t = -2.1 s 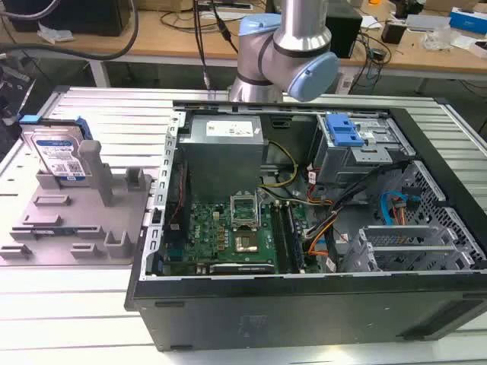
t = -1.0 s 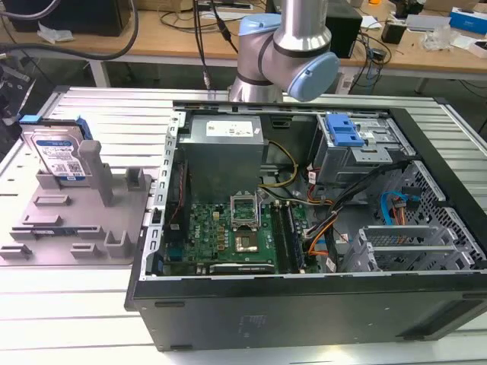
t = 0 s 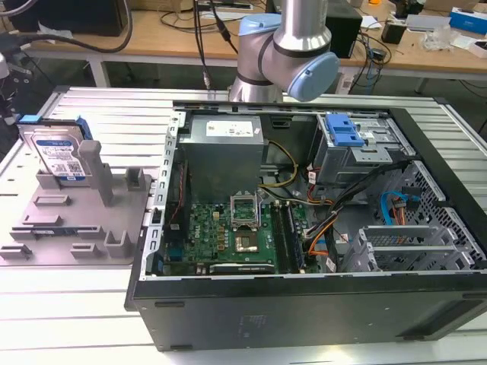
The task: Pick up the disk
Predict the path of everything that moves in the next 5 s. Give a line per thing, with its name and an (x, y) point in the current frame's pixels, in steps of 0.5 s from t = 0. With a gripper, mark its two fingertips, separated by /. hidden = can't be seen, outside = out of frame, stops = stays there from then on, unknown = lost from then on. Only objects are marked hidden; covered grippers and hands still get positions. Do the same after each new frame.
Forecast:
gripper: (0, 139)/(20, 126) (0, 140)/(20, 125) (0, 141)/(20, 125) (1, 141)/(20, 124) (2, 142)/(20, 123) (3, 142)/(20, 122) (5, 143)/(19, 122) (6, 143)/(19, 121) stops

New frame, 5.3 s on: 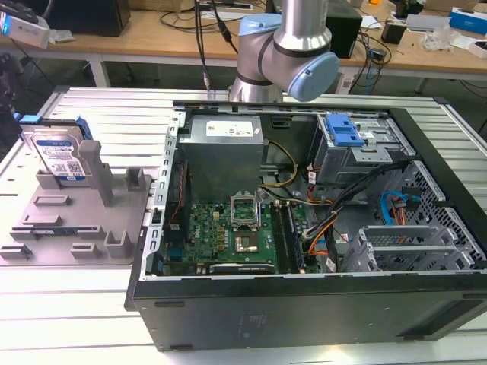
gripper: (11, 142)/(19, 119) (13, 140)/(21, 117) (16, 137)/(24, 115) (19, 129)/(28, 108) (22, 121)/(31, 102) (19, 120)/(28, 100) (19, 120)/(28, 100) (21, 123)/(30, 103) (22, 125)/(31, 105) (23, 127)/(32, 107) (24, 129)/(33, 109)

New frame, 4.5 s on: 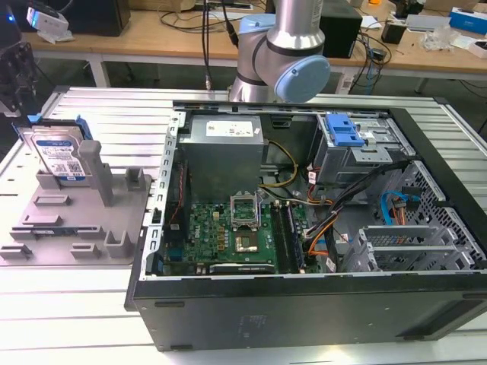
gripper: (23, 127)/(32, 107) (24, 129)/(33, 109) (26, 132)/(35, 111) (27, 134)/(36, 113) (28, 135)/(37, 115) (29, 137)/(37, 116) (30, 138)/(38, 117) (30, 139)/(39, 118) (31, 140)/(40, 119) stops

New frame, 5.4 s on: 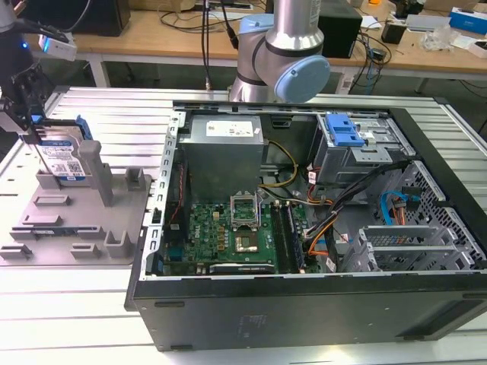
hard disk in blue caddy: (61, 153) (61, 153) (61, 153) (61, 153) (61, 153) (61, 152) (62, 152) (57, 143) (53, 133) (49, 124) (44, 115)
gripper: (34, 144)/(42, 123) (34, 144)/(42, 124) (34, 144)/(42, 124) (34, 144)/(42, 127) (36, 144)/(41, 132) (36, 143)/(41, 132) (37, 143)/(41, 133) (31, 132)/(36, 122) (25, 121)/(30, 111) (20, 110)/(25, 101) (14, 100)/(20, 90)

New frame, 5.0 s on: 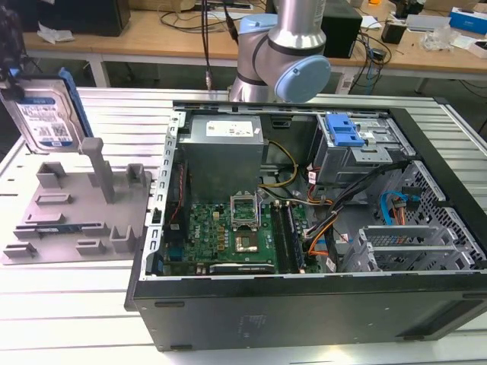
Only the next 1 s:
hard disk in blue caddy: (44, 115) (38, 102) (33, 89)
gripper: (14, 100)/(20, 90) (8, 84)/(12, 75) (2, 69)/(4, 60)

